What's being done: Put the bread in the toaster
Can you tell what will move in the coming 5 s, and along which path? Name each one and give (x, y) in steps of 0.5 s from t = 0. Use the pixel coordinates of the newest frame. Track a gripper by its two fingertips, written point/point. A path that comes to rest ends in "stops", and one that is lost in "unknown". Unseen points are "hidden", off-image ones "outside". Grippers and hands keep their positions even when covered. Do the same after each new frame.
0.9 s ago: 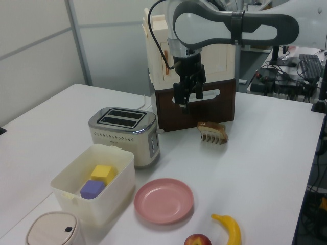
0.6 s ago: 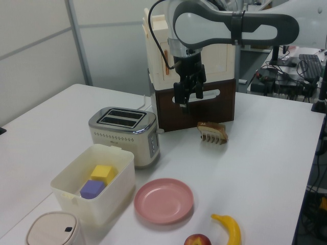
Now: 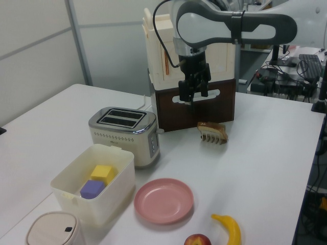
slice of bread: (213, 132) (213, 132) (213, 132) (213, 132) (213, 132) (213, 132) (212, 129) (208, 109) (184, 93) (147, 78) (127, 95)
gripper: (204, 97)/(192, 110) (210, 97)/(198, 110) (217, 103)/(207, 117) (220, 111)/(213, 124) (218, 114)/(212, 127) (216, 116)/(212, 127) (216, 124)/(214, 129) (214, 101)/(213, 103) (193, 84)/(192, 86) (157, 72)/(156, 73) (135, 93)/(134, 95)

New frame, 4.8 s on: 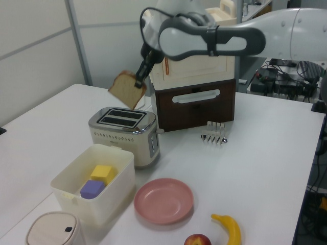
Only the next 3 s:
slice of bread: (128, 90) (125, 107) (120, 118) (117, 124) stops
gripper: (139, 85)/(138, 87) (134, 103)/(133, 105) (137, 103)/(132, 110) (145, 95)/(135, 108) (171, 101)/(162, 115) (193, 95)/(182, 109) (200, 93)/(187, 108)

